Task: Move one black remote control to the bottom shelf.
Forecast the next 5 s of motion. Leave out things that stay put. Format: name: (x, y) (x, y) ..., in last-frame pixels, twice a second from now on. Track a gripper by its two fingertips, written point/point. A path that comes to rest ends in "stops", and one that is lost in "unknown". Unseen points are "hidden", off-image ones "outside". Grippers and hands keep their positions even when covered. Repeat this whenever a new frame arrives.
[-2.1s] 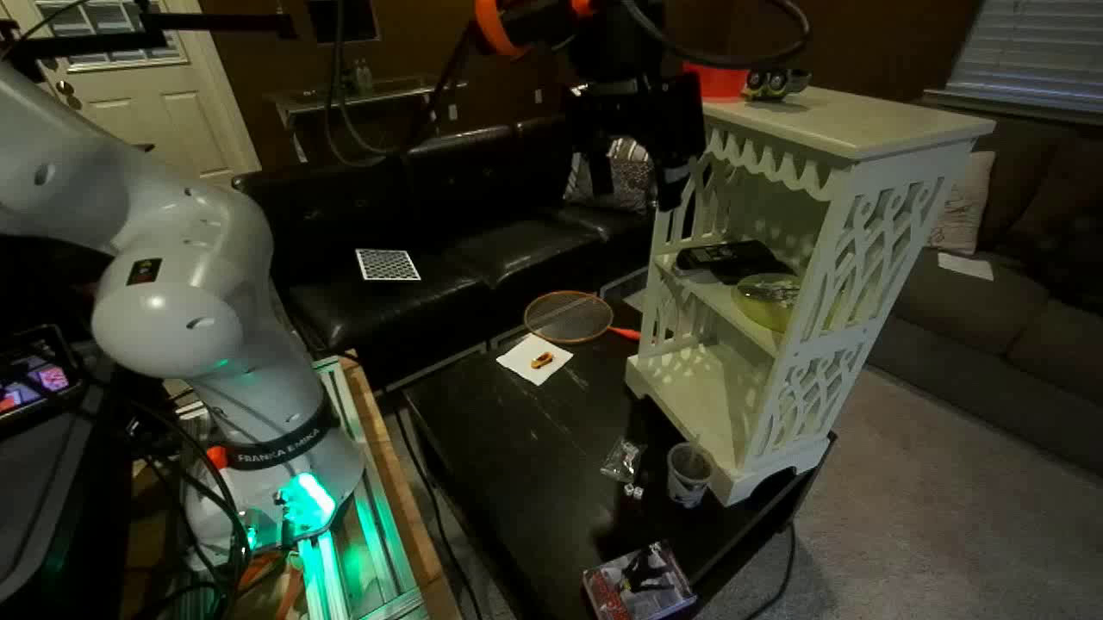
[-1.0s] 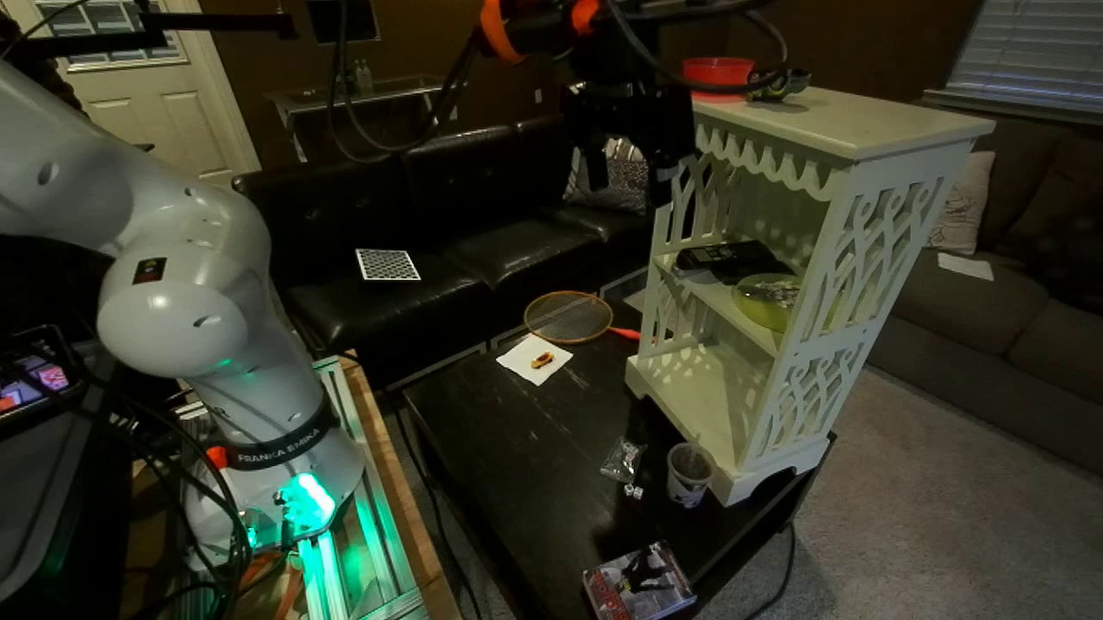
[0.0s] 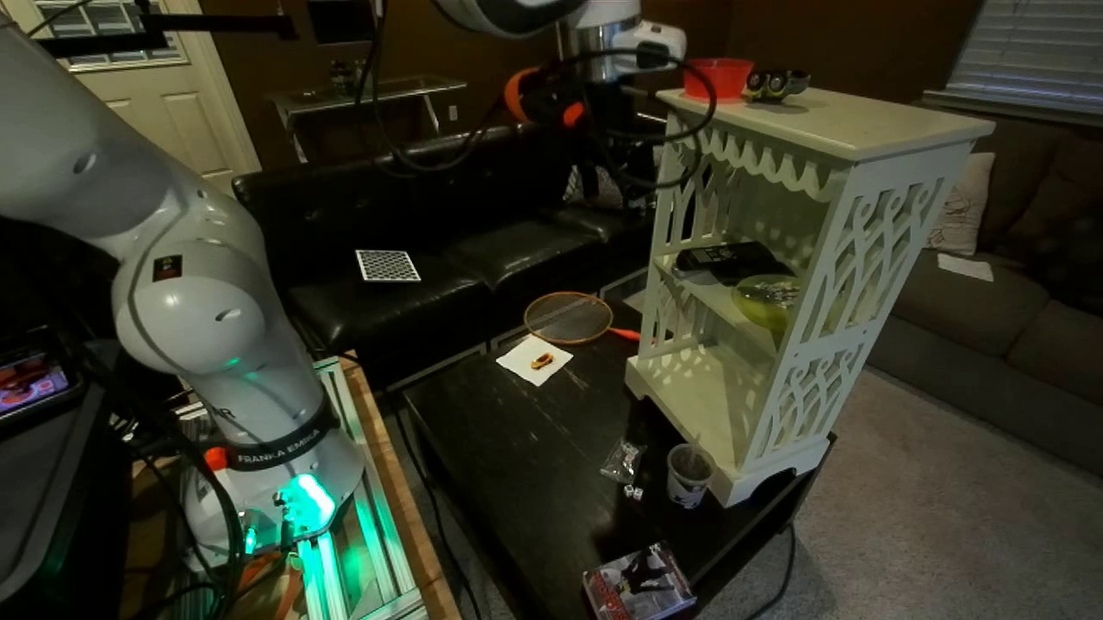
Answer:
gripper: (636, 220)/(598, 198) (589, 282)/(560, 252) (612, 285)/(590, 251) (617, 289)/(597, 255) (630, 244)/(612, 211) (639, 256)/(616, 229) (644, 262)/(622, 235) (656, 251)/(635, 224) (674, 276)/(652, 248) (674, 276)/(652, 248) (696, 269)/(671, 242)

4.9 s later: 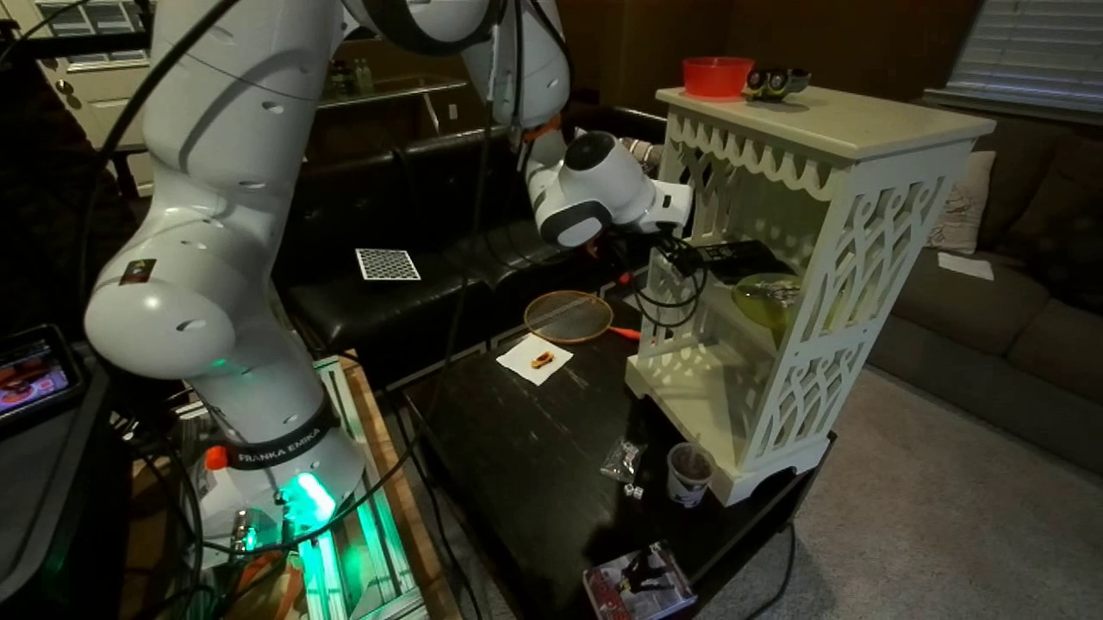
black remote control: (722, 255) (722, 255) (722, 255) (722, 255) (722, 255) (722, 254) (721, 249) (712, 242) (687, 241) (667, 267) (647, 302)
gripper: (693, 271)/(668, 243) (708, 263)/(680, 238) (716, 264)/(685, 241) (711, 259)/(680, 237) (708, 264)/(676, 244) (710, 266)/(685, 250) (704, 263)/(686, 251) (714, 247)/(696, 232) (674, 254)/(656, 240) (649, 262)/(631, 246) (627, 294)/(612, 275)

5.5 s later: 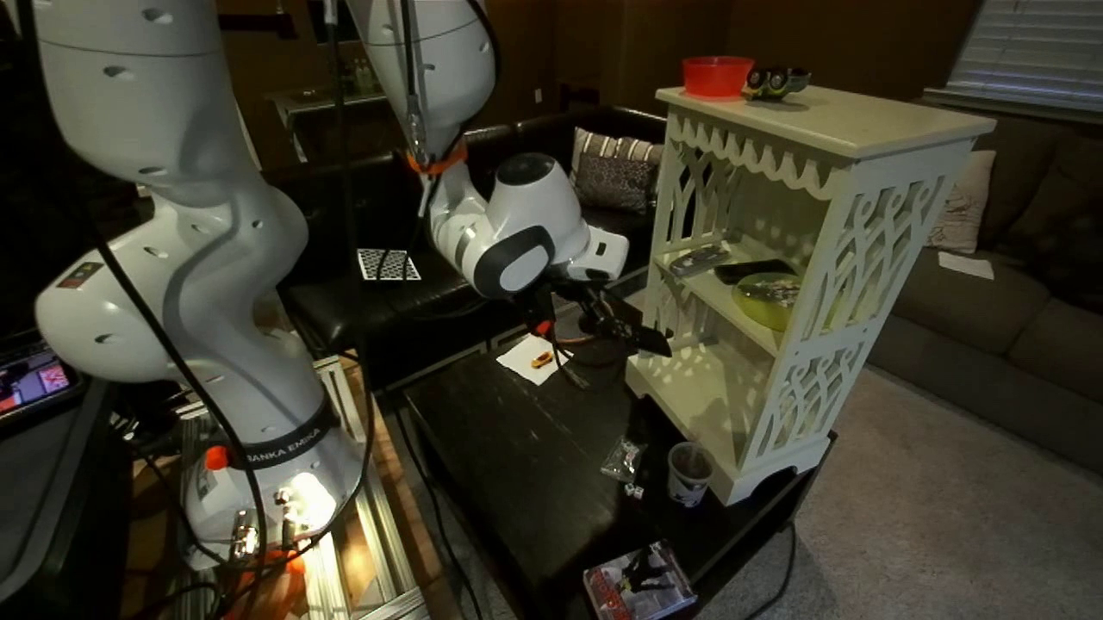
black remote control: (629, 334) (626, 344) (627, 349) (641, 343) (656, 354) (664, 364) (669, 369) (685, 369) (693, 365) stops
gripper: (608, 333)/(595, 314) (621, 348)/(610, 329) (608, 341)/(599, 322) (628, 342)/(619, 323) (632, 357)/(622, 339) (641, 370)/(633, 352) (645, 375)/(636, 357) (656, 372)/(646, 356) (671, 374)/(660, 361) stops

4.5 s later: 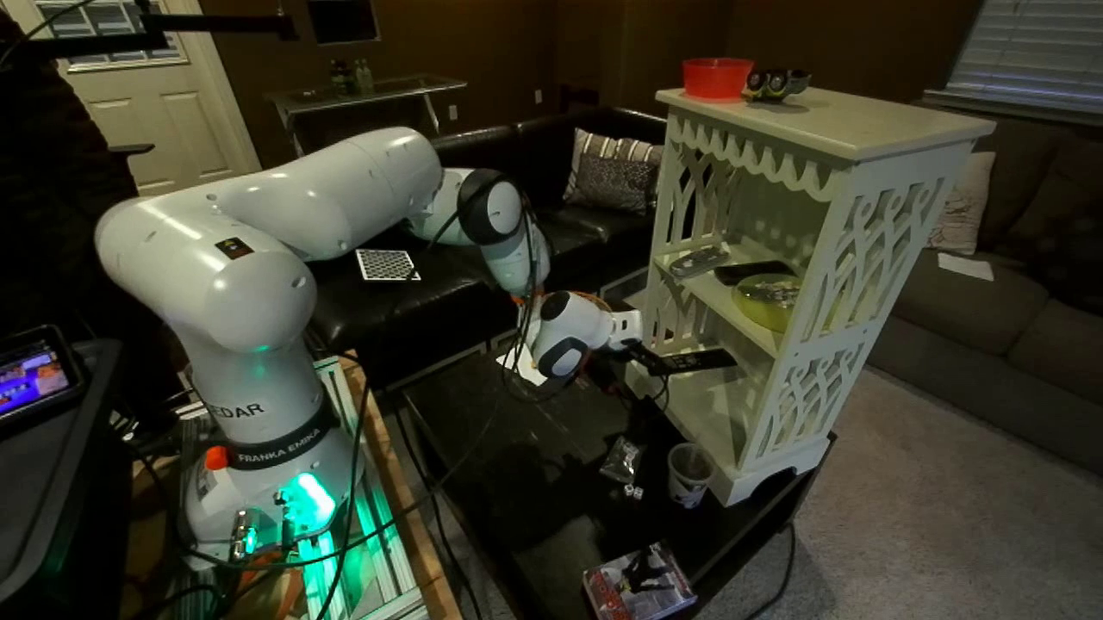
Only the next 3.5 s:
gripper: (671, 369)/(657, 359) (676, 370)/(662, 362) (674, 373)/(660, 365) (672, 378)/(657, 370) (673, 370)/(657, 363) (680, 377)/(657, 362) (652, 367)/(632, 347) (620, 357)/(602, 334)

